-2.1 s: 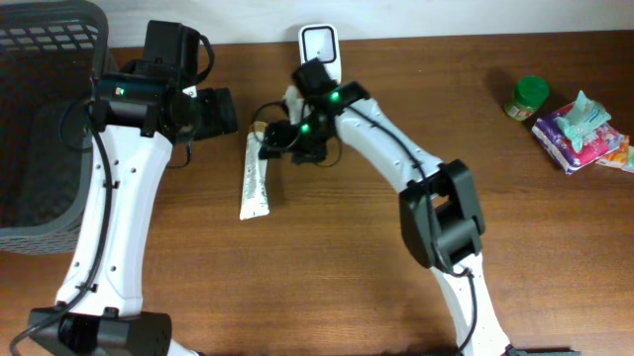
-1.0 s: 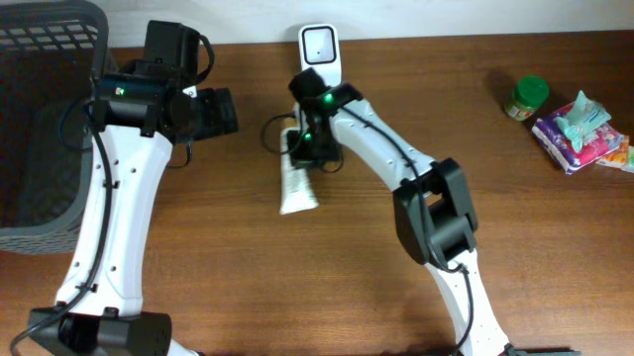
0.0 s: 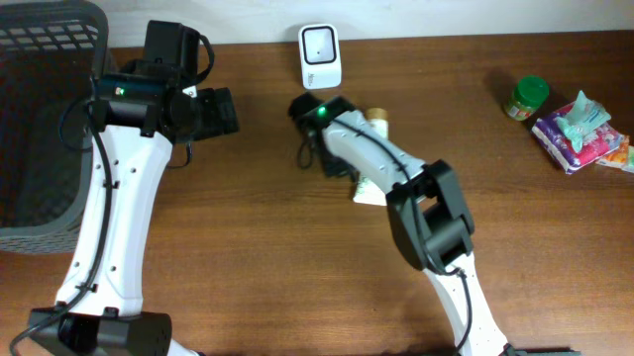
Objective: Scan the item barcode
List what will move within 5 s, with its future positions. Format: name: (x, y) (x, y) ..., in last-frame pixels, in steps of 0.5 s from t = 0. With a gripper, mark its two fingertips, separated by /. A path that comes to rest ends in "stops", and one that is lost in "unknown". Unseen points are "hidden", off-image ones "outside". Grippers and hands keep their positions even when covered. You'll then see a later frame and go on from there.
white tube with gold cap: (372, 159) (370, 159) (367, 159) (355, 128) (337, 77) (389, 52) (542, 99) (626, 171) (620, 195) stops
right gripper: (340, 175)/(361, 166) (348, 166)/(366, 160) (355, 157)/(372, 154) (349, 125)/(362, 119) (333, 77)/(341, 66) (386, 47)/(396, 41) (480, 44)/(496, 50) outside outside (525, 135)/(542, 104) (499, 263)/(514, 229)

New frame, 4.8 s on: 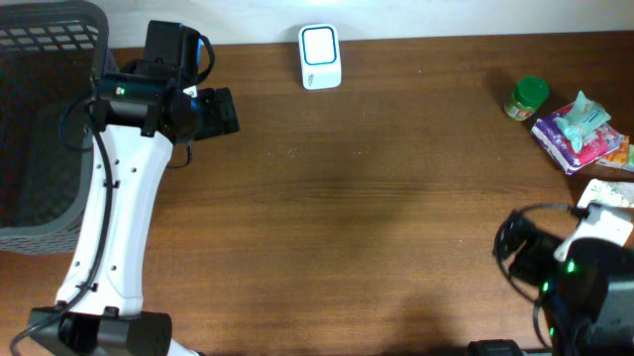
left gripper: (229, 90)/(237, 130) (229, 90)/(237, 130) (229, 90)/(237, 130) (229, 90)/(237, 130) (229, 90)/(237, 130) (229, 96)/(237, 136) (252, 146)/(252, 183) (227, 200)/(257, 221) (181, 220)/(237, 225) (156, 224)/(215, 221) (156, 224)/(214, 221)
right gripper: (501, 251)/(517, 216) (496, 282)/(508, 248) (460, 235)/(505, 223) (449, 209)/(509, 205) stops

